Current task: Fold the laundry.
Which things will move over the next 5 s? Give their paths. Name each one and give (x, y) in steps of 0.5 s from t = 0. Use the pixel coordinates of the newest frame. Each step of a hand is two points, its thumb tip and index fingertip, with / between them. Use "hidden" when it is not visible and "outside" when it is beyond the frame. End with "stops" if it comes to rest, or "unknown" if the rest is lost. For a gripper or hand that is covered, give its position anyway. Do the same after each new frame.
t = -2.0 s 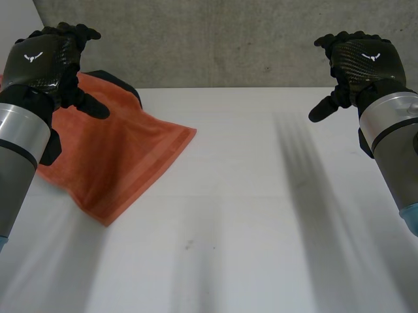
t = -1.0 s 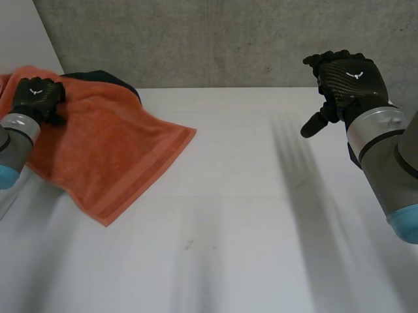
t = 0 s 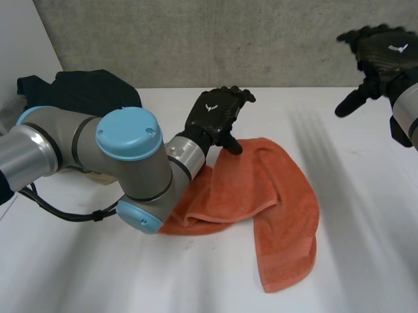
orange towel: (246, 200) (246, 200) (246, 199) (249, 195) (252, 191) (254, 188) (217, 147) (167, 93) (171, 93) (203, 138) (222, 175)
left robot hand: (239, 151)/(253, 100) (205, 193)/(222, 145) (179, 227)/(198, 183) (185, 226)/(201, 187) (191, 226)/(204, 191) (184, 199)/(193, 181) (160, 149)/(169, 128) outside (148, 0)/(155, 0) (137, 82)/(147, 60) (149, 178)/(159, 153)
right robot hand: (339, 113)/(339, 38) (314, 214)/(293, 148) (299, 288)/(262, 229) (323, 249)/(293, 202) (347, 211)/(324, 175) (373, 185)/(353, 155) (408, 176)/(382, 148) outside (230, 168)/(221, 144) (269, 133)/(257, 107) (286, 144)/(265, 99)

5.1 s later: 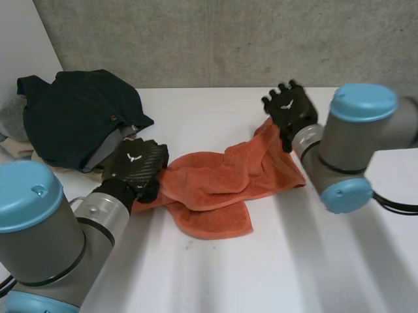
orange towel: (225, 181) (224, 179) (214, 172) (220, 162) (231, 152) (236, 150) (231, 163) (229, 168) stops
left robot hand: (152, 195)/(163, 171) (144, 188)/(155, 164) (122, 161)/(131, 137) (125, 165)/(134, 139) (133, 176)/(144, 147) (137, 179)/(151, 148) (132, 168)/(154, 137) (128, 189)/(153, 161) (123, 196)/(148, 168) (133, 192)/(154, 168) (137, 184)/(160, 161)
right robot hand: (287, 149)/(265, 100) (302, 200)/(285, 162) (346, 142)/(333, 119) (356, 136)/(346, 117) (358, 143)/(349, 125) (359, 154)/(351, 136) (359, 171)/(349, 152) (358, 181)/(347, 160) (355, 187)/(343, 166) stops

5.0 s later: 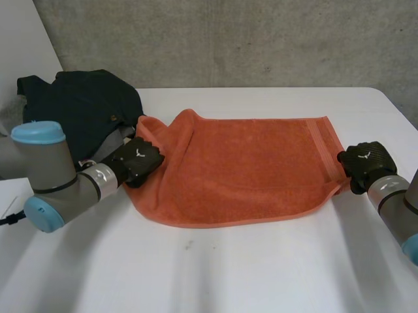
orange towel: (231, 169) (234, 167) (235, 167) (249, 174) (255, 177) (254, 176) (254, 175) (254, 126) (253, 46) (239, 142) (236, 162)
left robot hand: (137, 184)/(160, 161) (136, 209)/(161, 171) (147, 206)/(163, 186) (137, 197)/(160, 157) (131, 186)/(154, 143) (127, 174)/(147, 139) (124, 161)/(140, 134) (122, 123)/(135, 98) (121, 67)/(131, 41) (127, 175)/(138, 145) (118, 196)/(130, 166)
right robot hand: (355, 190)/(344, 168) (369, 179)/(358, 159) (366, 187)/(353, 167) (397, 164)/(380, 143) outside outside outside outside (409, 53)/(402, 31) (375, 159)/(365, 139) (367, 184)/(356, 163)

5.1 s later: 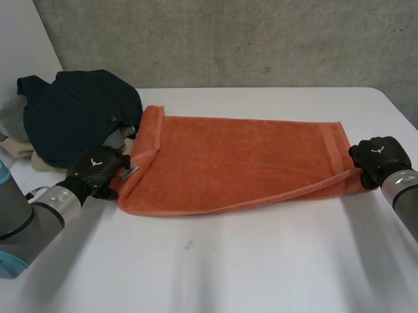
orange towel: (236, 162) (237, 158) (243, 185) (250, 198) (256, 187) (257, 180) (274, 179) (257, 182) (246, 182) (241, 184) (223, 186)
left robot hand: (115, 196)/(127, 166) (107, 181)/(119, 158) (88, 207)/(103, 184) (98, 204)/(117, 172) (130, 159)/(150, 118) (140, 153)/(161, 105) (128, 163)/(149, 110) (126, 160)/(148, 102) (151, 166)/(175, 108) (177, 165)/(200, 104) (196, 153)/(214, 85)
right robot hand: (367, 185)/(355, 164) (373, 182)/(362, 163) (401, 210)/(388, 191) (412, 208)/(397, 178) (405, 169)/(388, 125) (404, 186)/(388, 149) (371, 163)/(354, 137) (283, 160)/(252, 120) (297, 183)/(272, 148) (303, 181)/(289, 141) (251, 173)/(238, 109)

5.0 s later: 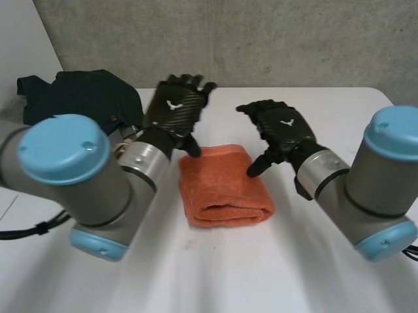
orange towel: (223, 186) (223, 190) (221, 190) (228, 183) (366, 122) (396, 132) stops
dark green shorts: (82, 118) (82, 118) (82, 118) (82, 118) (82, 118) (82, 118) (82, 118) (82, 118) (83, 119) (83, 120) (171, 148)
left robot hand: (196, 153)/(214, 85) (194, 220)/(193, 170) (215, 168)/(252, 106) (220, 173)/(261, 111) (238, 160)/(285, 91) (244, 169)/(294, 100) (175, 131)/(210, 67) (74, 81)/(86, 31) (76, 106)/(87, 71) (79, 131)/(89, 111) (170, 147)/(186, 124)
right robot hand: (251, 173)/(238, 109) (263, 207)/(247, 160) (263, 231)/(249, 175) (257, 196)/(250, 168) (378, 115)/(381, 96) (410, 133)/(417, 117) outside (342, 168)/(318, 113) (341, 185)/(314, 130) (340, 201)/(311, 146) (353, 195)/(329, 138)

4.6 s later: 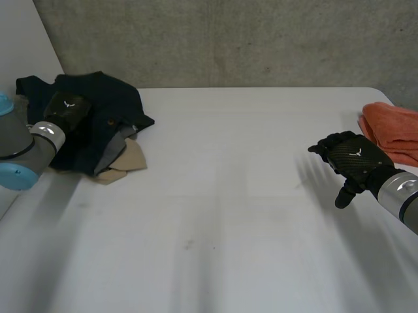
dark green shorts: (84, 120) (193, 154) (273, 184) (272, 183) (271, 182) (254, 127) (244, 77) (241, 67) (221, 143) (221, 163) (226, 168)
left robot hand: (80, 136)/(89, 119) (192, 150)/(210, 126) (266, 157)/(289, 126) (230, 161)/(247, 136) (193, 165)/(205, 146) (139, 97)/(157, 72) (109, 52)/(132, 23) outside (136, 208)/(147, 185) (140, 192)/(151, 161) (145, 172)/(156, 132)
right robot hand: (340, 204)/(310, 149) (356, 192)/(334, 135) (367, 188)/(350, 131) (338, 217)/(321, 167) (309, 246)/(291, 203) (352, 139)/(333, 106) (383, 67)/(363, 38) outside (304, 186)/(288, 166) (307, 176)/(291, 152) (311, 163)/(295, 134)

